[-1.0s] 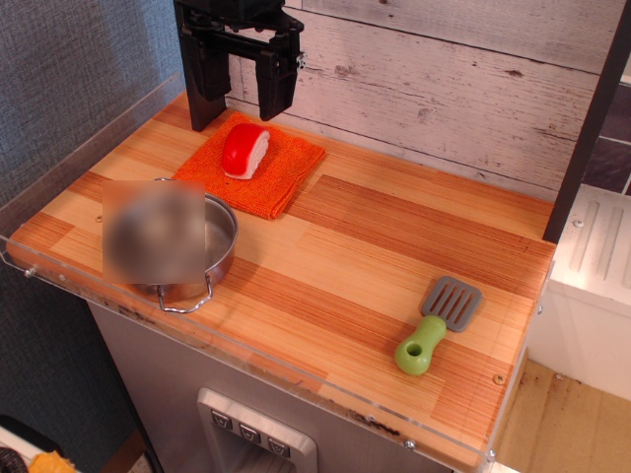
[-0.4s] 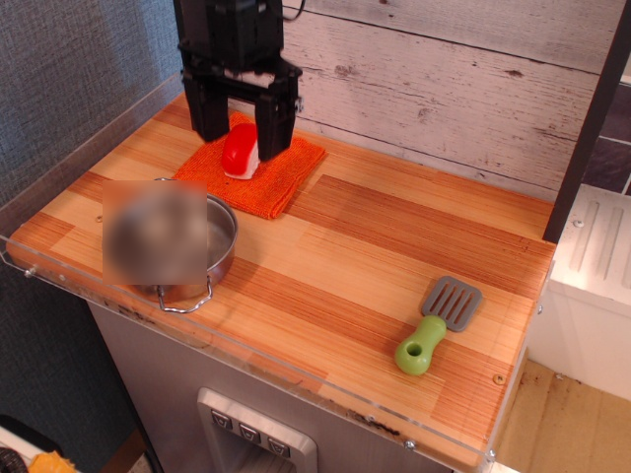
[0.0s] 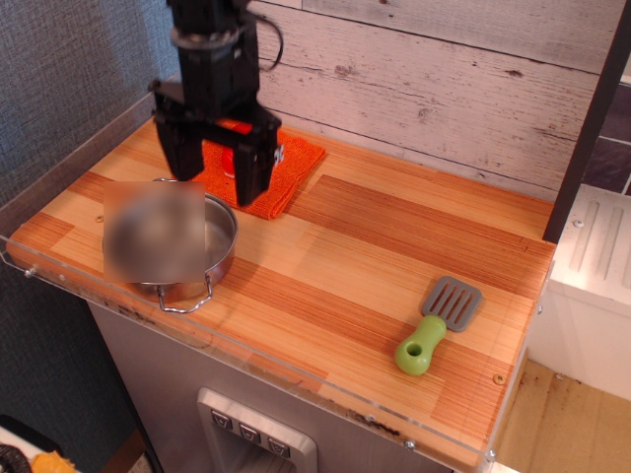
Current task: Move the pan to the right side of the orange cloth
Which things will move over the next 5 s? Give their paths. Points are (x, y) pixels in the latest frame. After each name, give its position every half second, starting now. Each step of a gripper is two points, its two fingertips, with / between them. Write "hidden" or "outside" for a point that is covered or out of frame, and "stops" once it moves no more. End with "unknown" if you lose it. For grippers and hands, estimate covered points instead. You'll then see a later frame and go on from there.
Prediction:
steel pan with two handles: (171, 245) (171, 245) (171, 245) (164, 245) (142, 245) (212, 215) (282, 184) (322, 192) (362, 200) (367, 208) (370, 214)
black robot gripper: (186, 177)/(250, 201) (182, 217)/(245, 240) (168, 251)/(230, 275) (181, 273)/(220, 289) (186, 273)/(201, 281) (254, 244)/(268, 252) (321, 216)/(335, 224) (355, 226)/(369, 235) (389, 236)/(402, 245) (350, 204)/(383, 220) (280, 136)/(346, 165)

